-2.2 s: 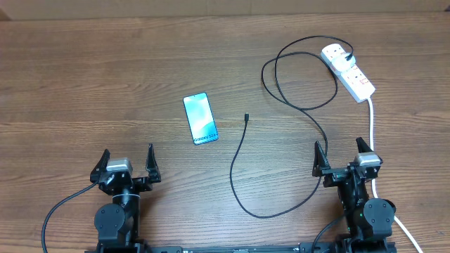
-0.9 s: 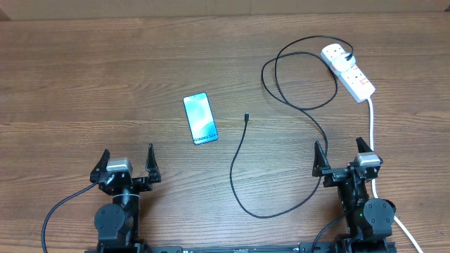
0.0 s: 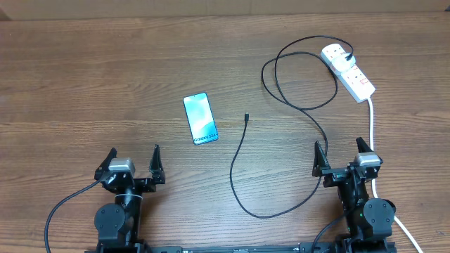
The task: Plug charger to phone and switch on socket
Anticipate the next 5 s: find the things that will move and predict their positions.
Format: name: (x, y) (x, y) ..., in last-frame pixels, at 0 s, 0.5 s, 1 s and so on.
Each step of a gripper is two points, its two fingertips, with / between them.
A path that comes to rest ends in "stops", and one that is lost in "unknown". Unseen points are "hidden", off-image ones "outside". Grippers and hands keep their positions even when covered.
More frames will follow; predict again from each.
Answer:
robot's left gripper: (117, 149)/(155, 147) (131, 141)/(165, 146) (126, 136)/(166, 148) (133, 115)/(173, 129) (144, 111)/(180, 127) (151, 111)/(187, 130) (162, 112)/(200, 127) (177, 117)/(214, 127) (180, 117)/(219, 121) (172, 114)/(212, 108) (177, 115)/(215, 108)

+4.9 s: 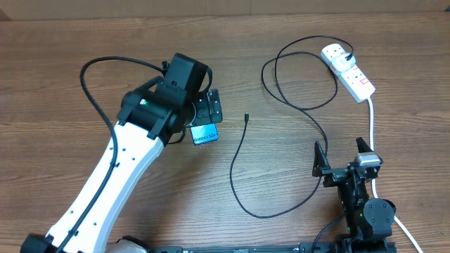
robot's left gripper: (175, 114)/(214, 107) (183, 116)/(219, 108) (183, 116)/(219, 108) (183, 115)/(220, 108) (183, 115)/(220, 108) (183, 115)/(220, 108) (183, 115)/(220, 108) (184, 112)/(221, 105) (187, 120)/(222, 113) (189, 126)/(222, 119) (193, 125)/(226, 119)

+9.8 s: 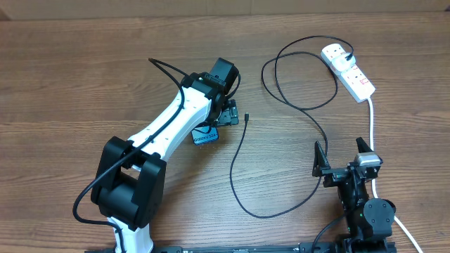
robot's left gripper: (195, 124)/(227, 119) (195, 123)/(227, 118) (186, 118)/(218, 111) (182, 116)/(213, 107) (185, 123)/(214, 115) (180, 124)/(209, 116) (182, 124)/(212, 117) (183, 123)/(213, 118) stops

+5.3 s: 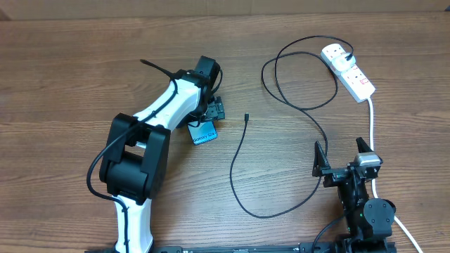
robot's left gripper: (185, 123)/(215, 117) (183, 123)/(213, 116) (182, 121)/(212, 115) (180, 122)/(210, 115) (179, 122)/(209, 114) (179, 122)/(209, 114) (179, 122)/(207, 114) (180, 124)/(204, 116) (181, 126)/(203, 118) stops

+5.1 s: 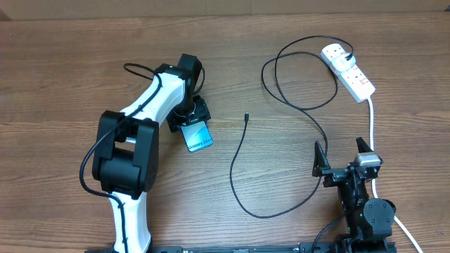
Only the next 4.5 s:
smartphone with blue screen: (193, 126) (207, 120) (222, 112) (232, 95) (227, 89) (222, 84) (219, 82) (219, 83) hidden hidden
robot's left gripper: (182, 130)/(203, 122) (190, 124)/(211, 115) (218, 119)/(232, 101) (229, 103)/(235, 80) (221, 94)/(222, 68) (218, 92)/(219, 66) (218, 93)/(219, 66) (218, 94)/(219, 68) stops
robot's right gripper: (319, 143)/(357, 139) (319, 143)/(357, 139) (319, 143)/(357, 139) (319, 143)/(357, 139) (308, 147)/(342, 135) (305, 171)/(327, 142) (296, 119)/(314, 100) (226, 113)/(261, 111) (214, 91)/(252, 94) (220, 83)/(243, 87)

